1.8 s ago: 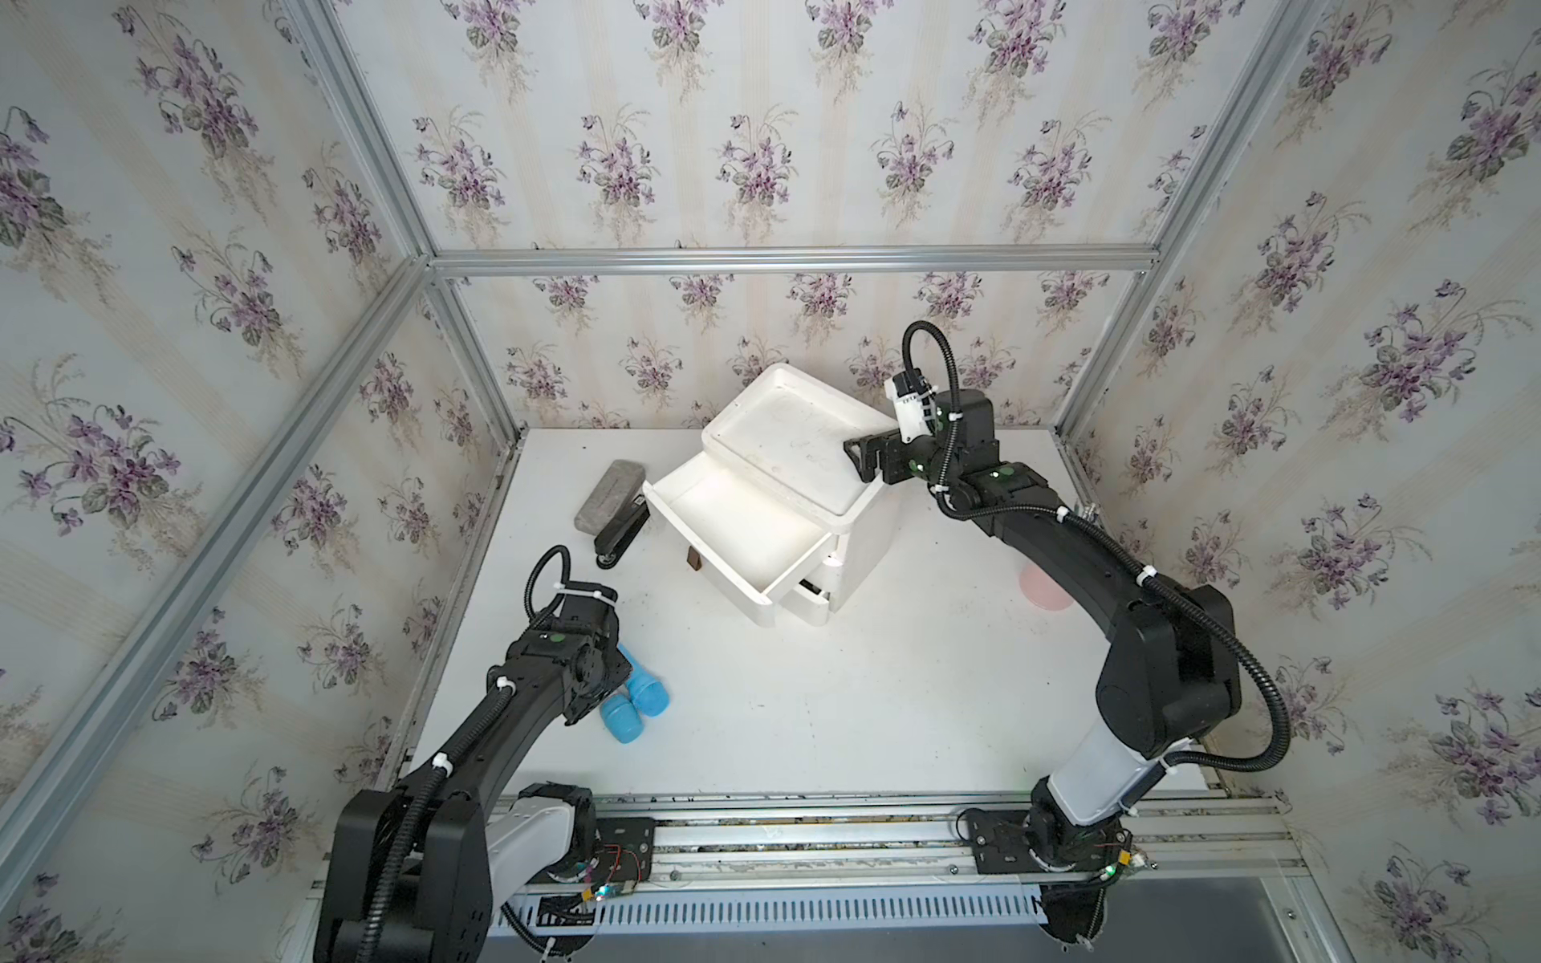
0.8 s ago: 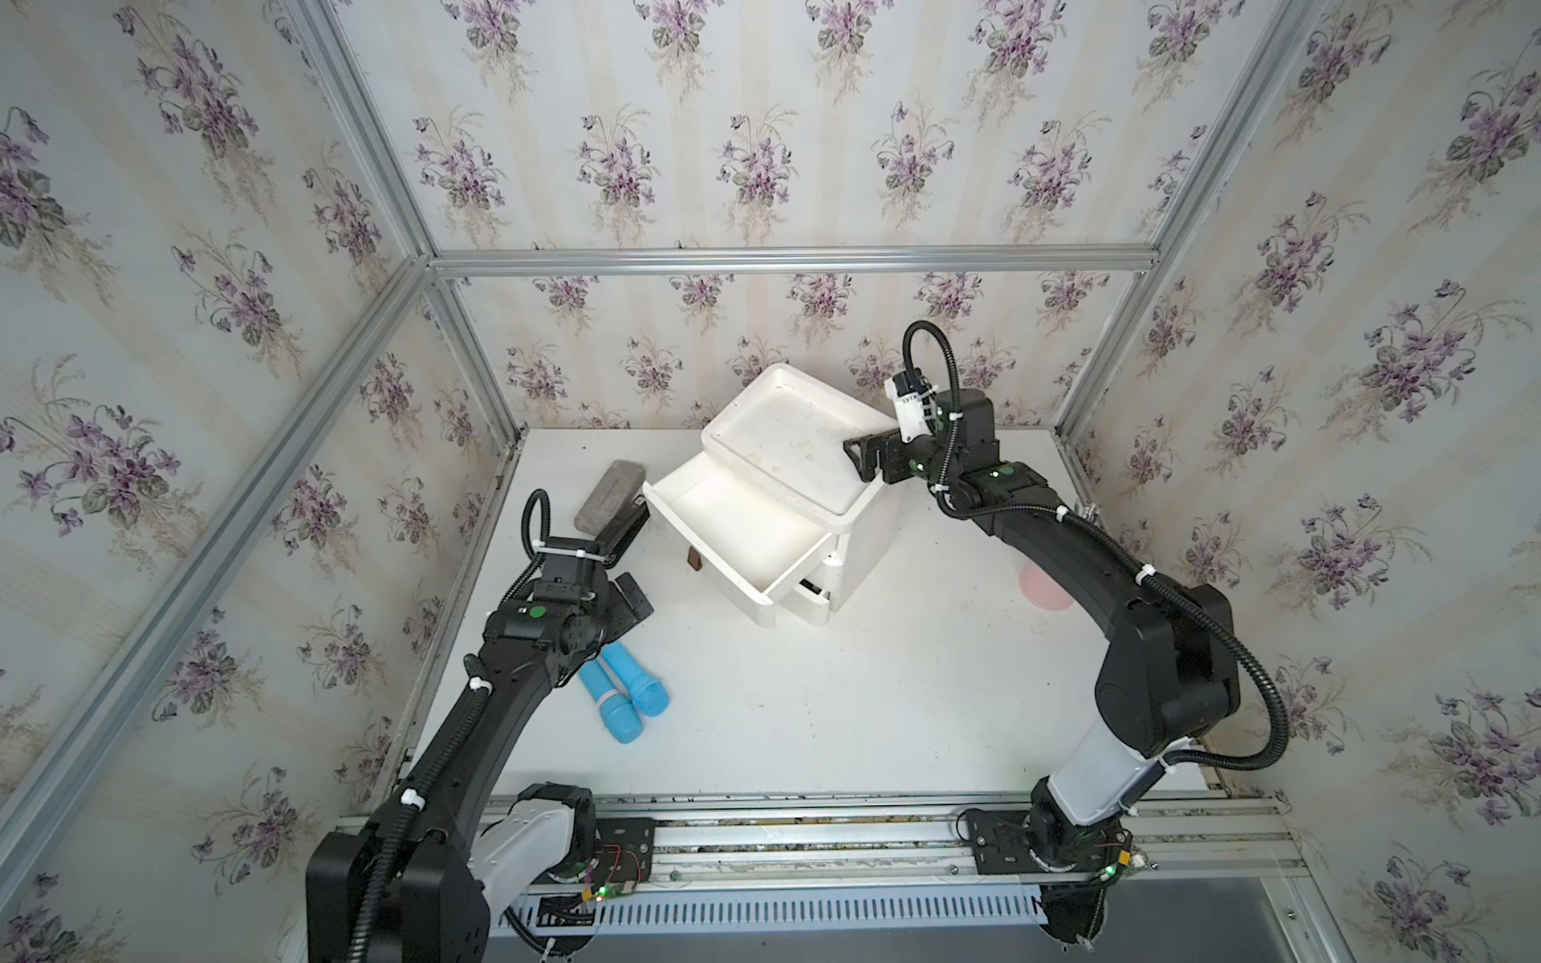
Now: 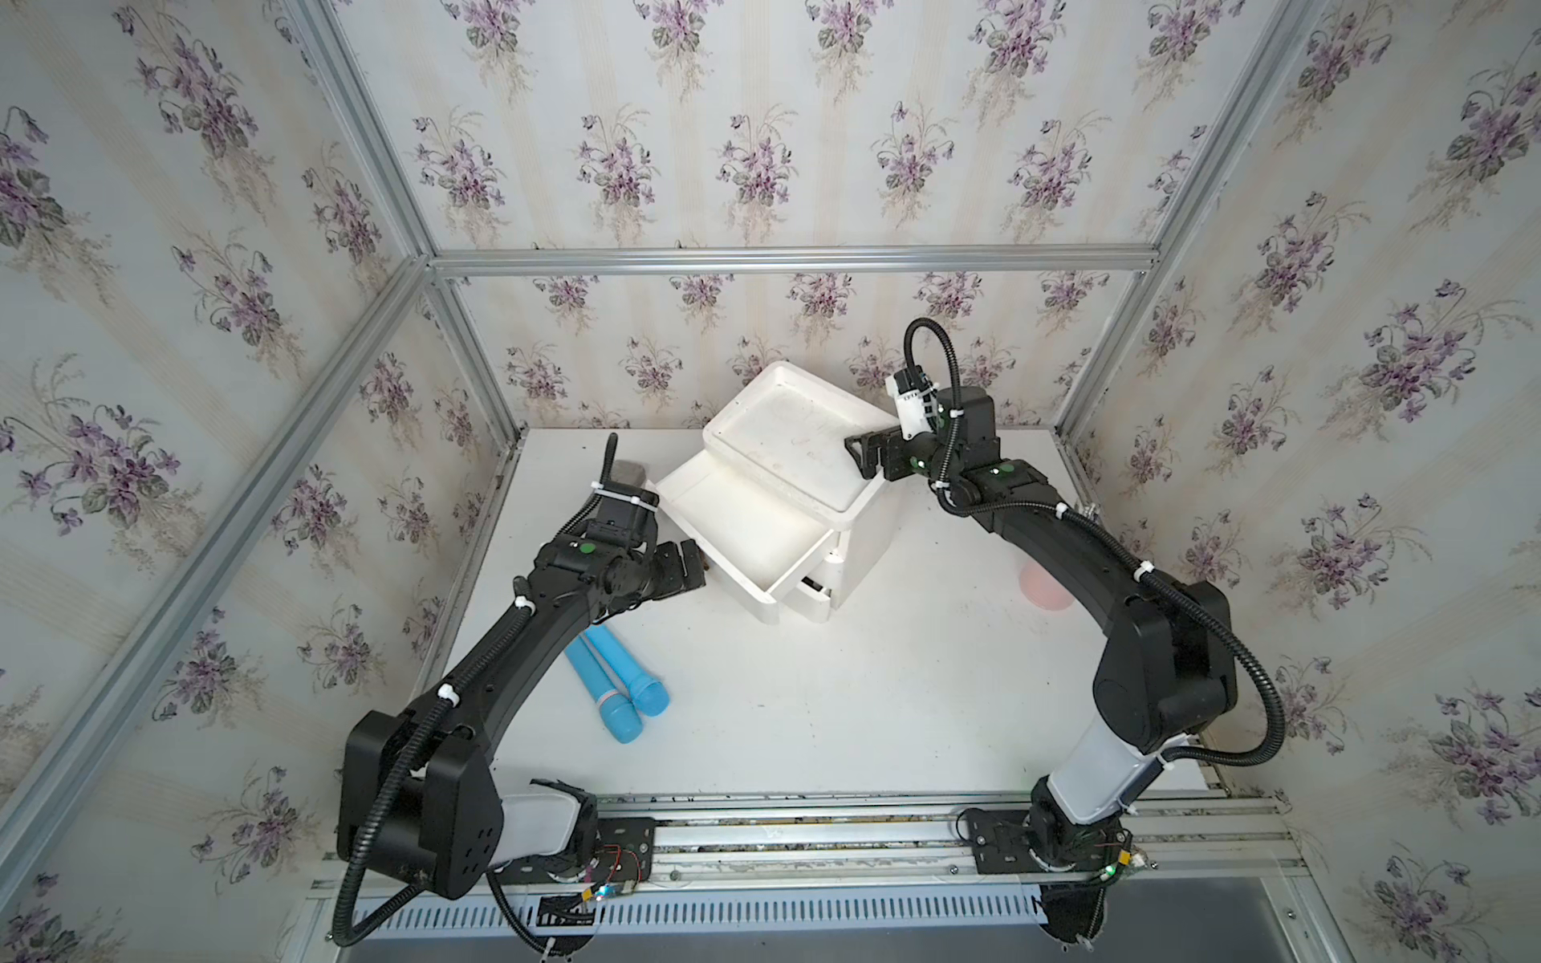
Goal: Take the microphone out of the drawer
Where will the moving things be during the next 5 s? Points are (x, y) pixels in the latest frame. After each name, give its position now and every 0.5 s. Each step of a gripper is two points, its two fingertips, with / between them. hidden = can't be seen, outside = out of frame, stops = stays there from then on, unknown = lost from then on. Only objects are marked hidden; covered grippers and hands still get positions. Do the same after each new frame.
white drawer with brown tab: (746, 525) (792, 486) (800, 478) stops
robot's left gripper: (647, 590)/(705, 571) (699, 552)/(755, 539) (724, 526)/(779, 514) (719, 539)/(774, 530) (730, 545)/(772, 547) (744, 538)/(776, 542) (756, 534)/(773, 537) (763, 539)/(765, 539) (758, 543)/(760, 543) (749, 543)/(750, 543) (734, 556)/(735, 556)

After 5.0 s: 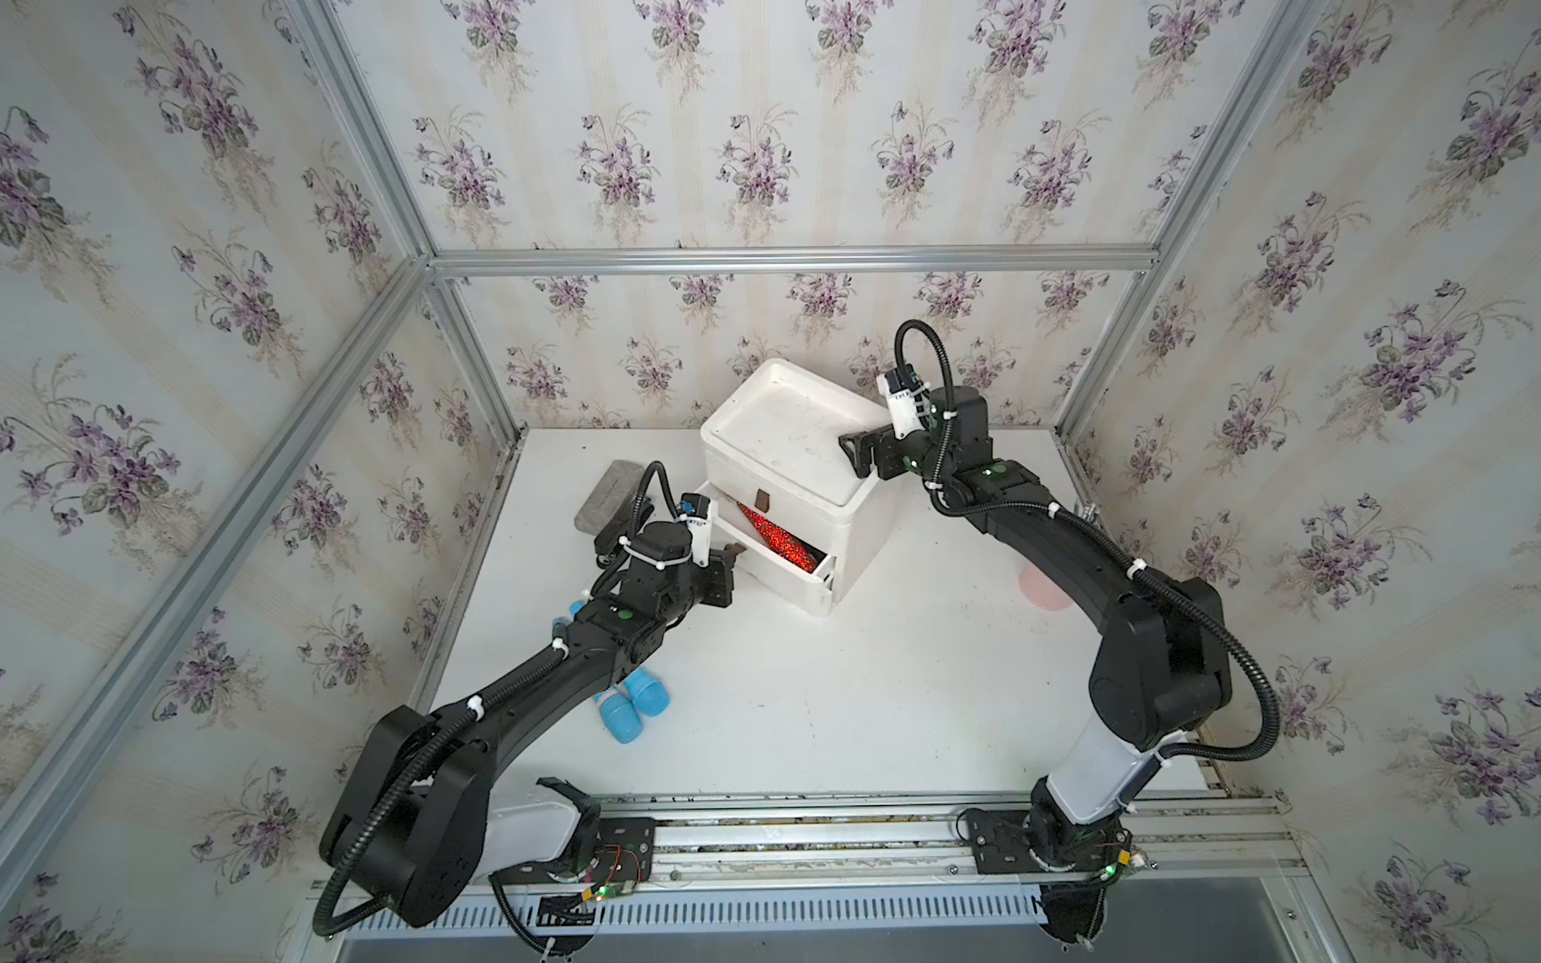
white drawer with brown tab: (783, 532) (768, 542) (753, 552) (743, 561) stops
red glitter microphone: (773, 534) (758, 546) (743, 557) (734, 564) stops
black microphone: (787, 525) (773, 533) (760, 542) stops
robot's left gripper: (734, 556)/(735, 556) (713, 579)/(714, 579) (694, 601)/(696, 601) (684, 609)/(686, 609) (652, 594)/(712, 594) (605, 557)/(666, 540) (587, 544)/(652, 539) (553, 553)/(622, 543) (563, 550)/(628, 540) (598, 542)/(655, 539) (616, 539)/(668, 539)
robot's right gripper: (841, 452)/(890, 433) (840, 452)/(889, 433) (836, 451)/(884, 432) (832, 452)/(879, 433) (833, 442)/(883, 418) (765, 459)/(813, 418) (717, 550)/(754, 502) (713, 594)/(752, 550) (713, 581)/(755, 538) (705, 567)/(741, 532) (709, 575)/(738, 547)

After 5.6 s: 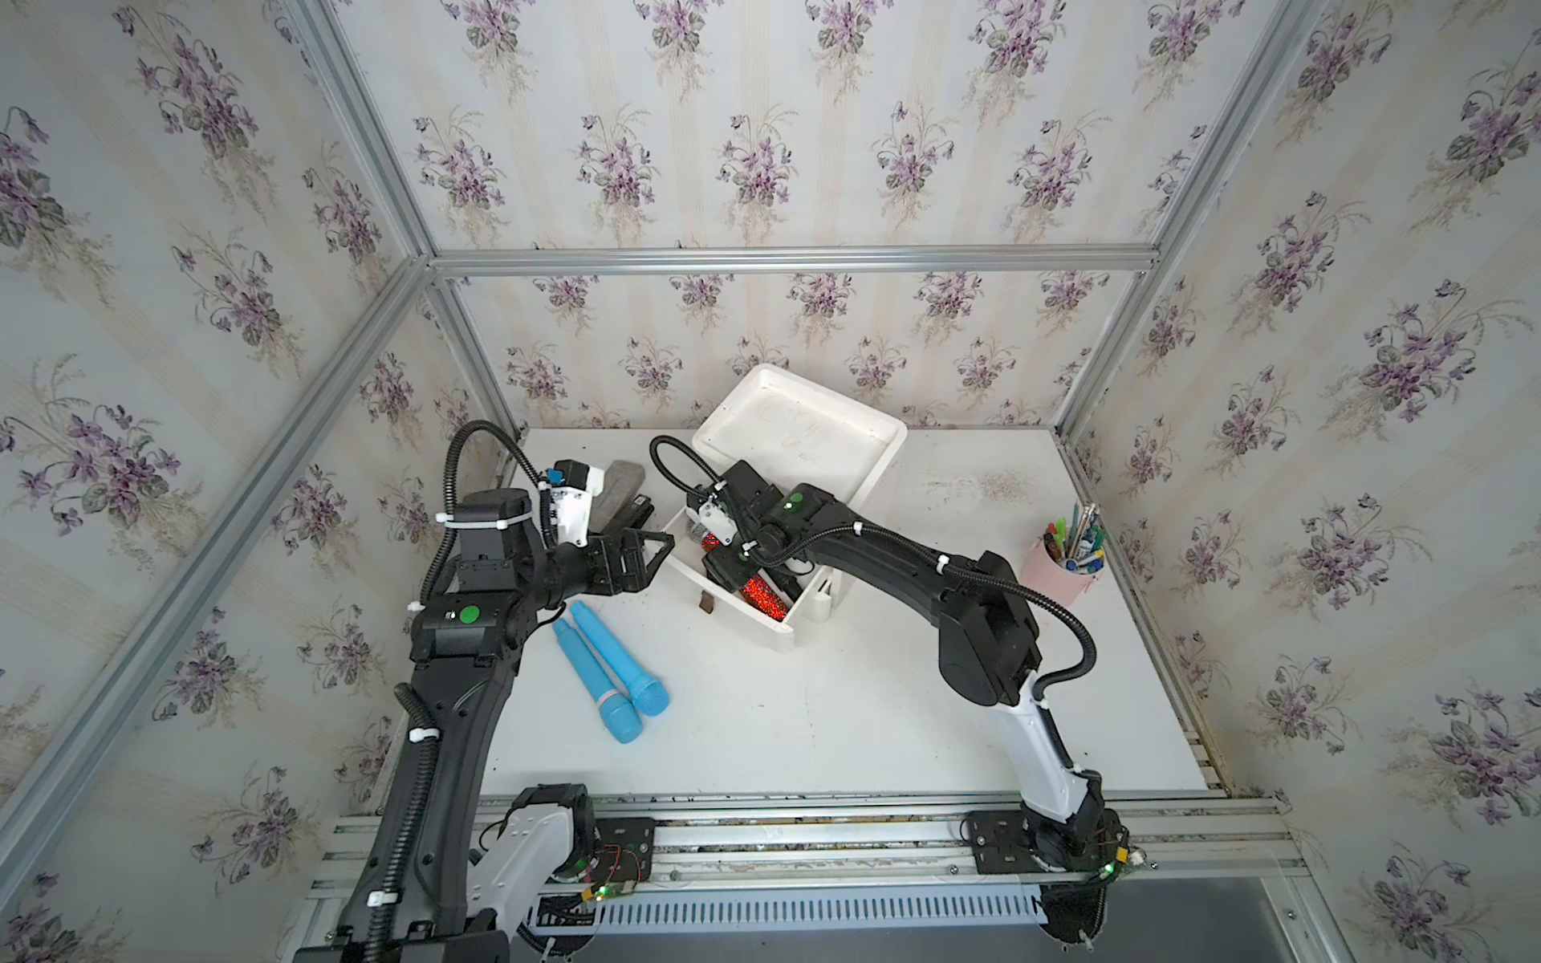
red glitter microphone: (737, 568) (739, 566) (742, 565) (743, 561) (743, 543) (769, 541) (817, 575) (860, 609) (903, 643) (929, 623) (932, 621)
robot's right gripper: (710, 577)/(736, 553) (717, 570)/(735, 555) (720, 567)/(737, 553) (719, 562)/(735, 548) (715, 537)/(731, 522) (739, 527)/(757, 513) (800, 564)/(820, 551) (853, 606)/(873, 598) (883, 624)/(904, 621) (916, 600)/(937, 602) (918, 603)/(938, 605)

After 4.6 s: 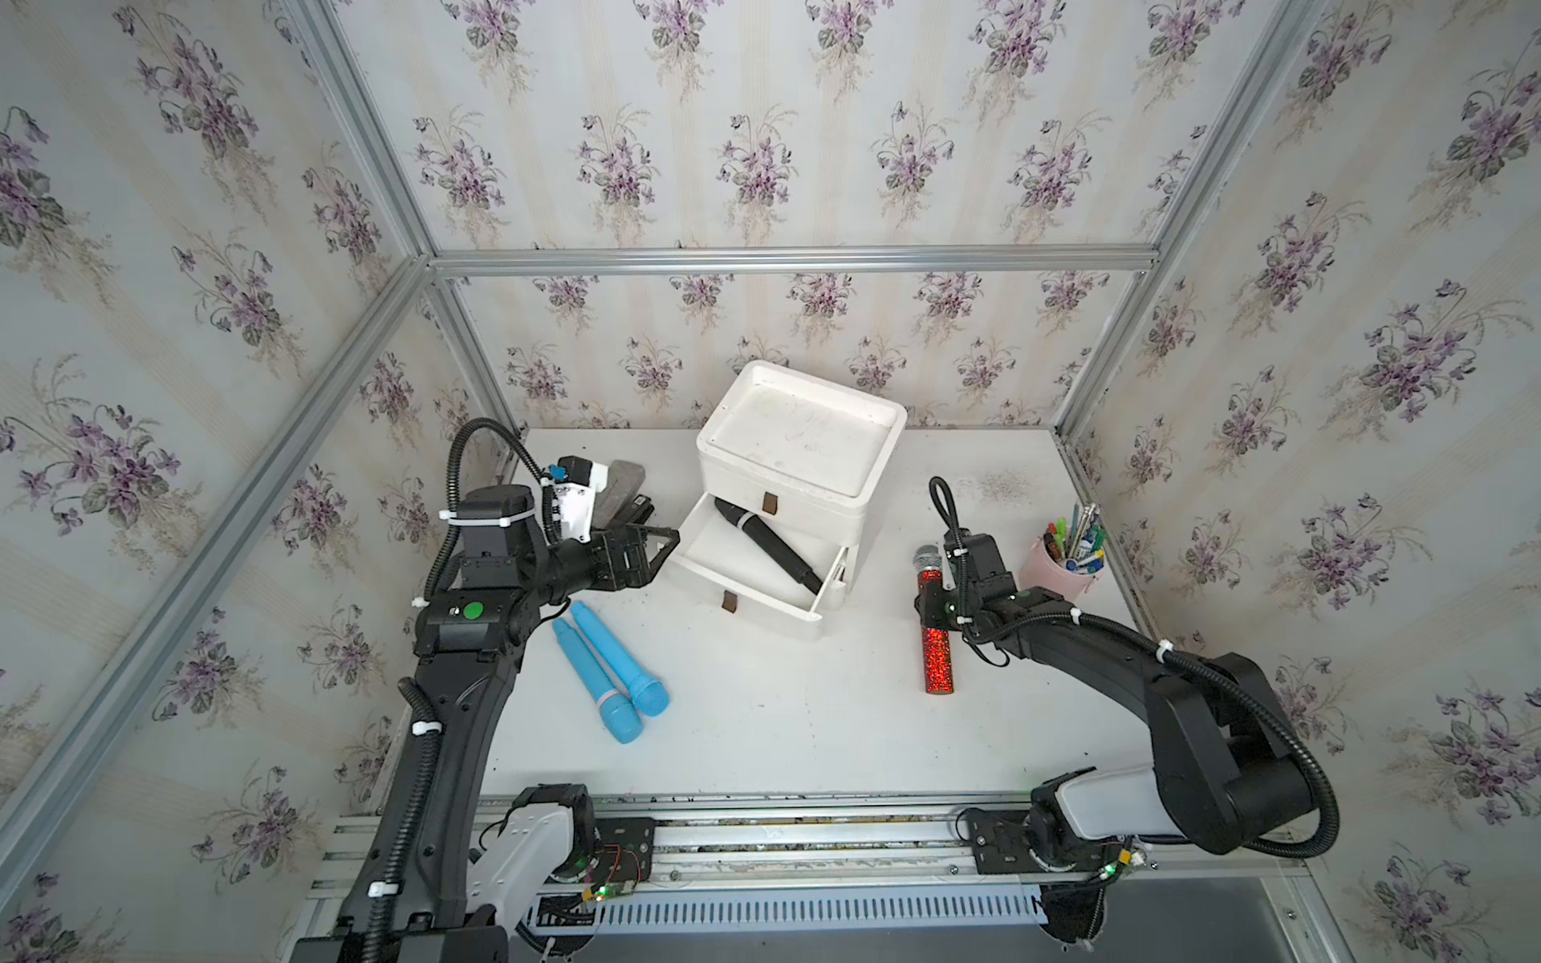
robot's right gripper: (919, 601)/(940, 604) (918, 603)/(938, 605) (911, 602)/(943, 606) (906, 592)/(944, 595) (898, 550)/(955, 549) (904, 470)/(966, 457) (819, 499)/(873, 461) (763, 551)/(805, 515) (754, 572)/(793, 543) stops

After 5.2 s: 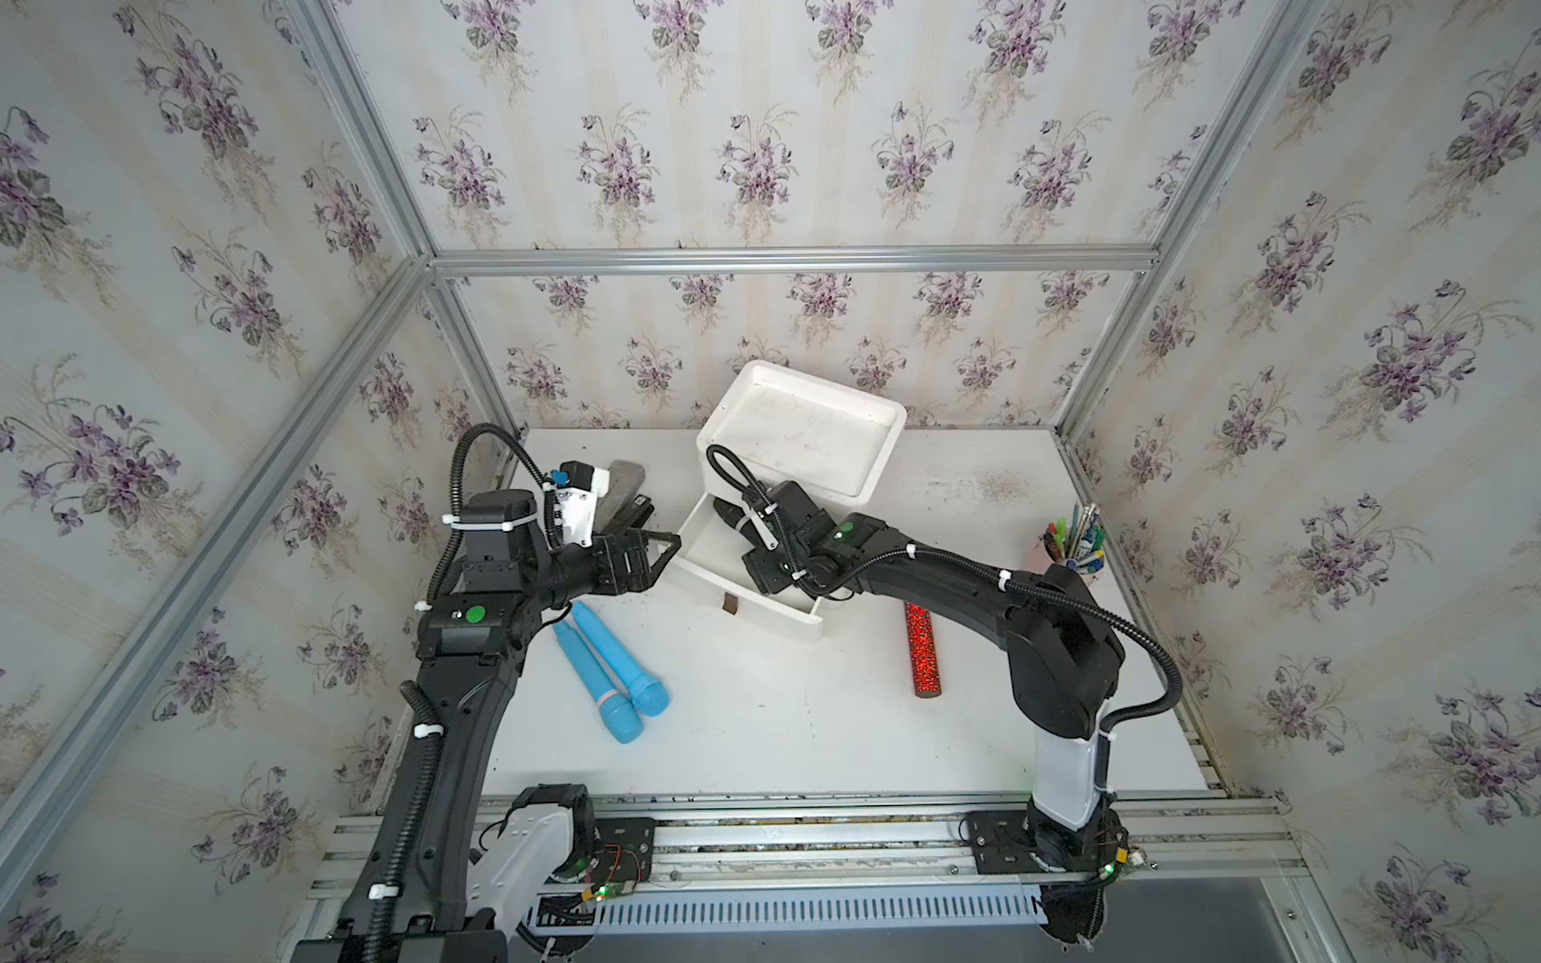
robot's right gripper: (751, 568)/(787, 546) (756, 561)/(791, 539) (761, 557)/(799, 535) (757, 554)/(800, 527) (761, 552)/(792, 531) (767, 550)/(789, 534) (770, 551)/(786, 536) (769, 545)/(779, 533) (765, 536)/(775, 524) (765, 532)/(766, 530) (749, 552)/(768, 533)

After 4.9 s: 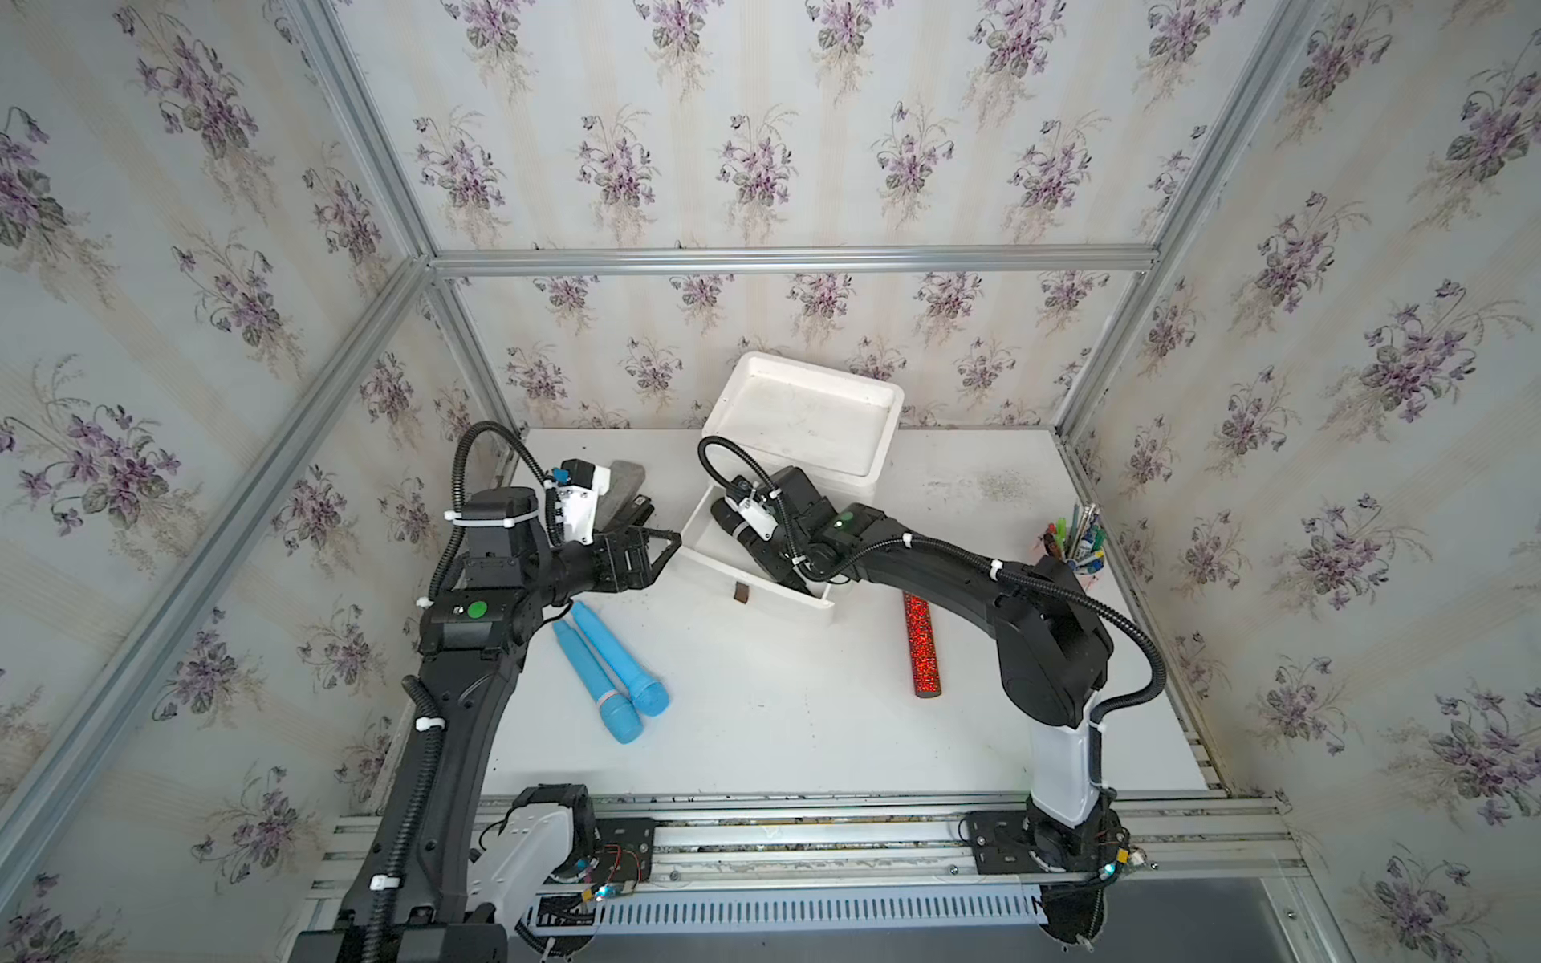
black microphone: (766, 547) (767, 547) (768, 547) (770, 544) (772, 540) (779, 522) (789, 505) (819, 505) (884, 511) (937, 519) (949, 539)
robot's right gripper: (752, 549)/(769, 531) (745, 557)/(765, 537) (747, 544)/(757, 534) (749, 539)/(760, 525) (749, 535)/(761, 521) (751, 520)/(763, 506) (763, 492)/(777, 479) (791, 493)/(807, 480) (862, 494)/(880, 486) (926, 495)/(944, 494) (936, 534)/(953, 536)

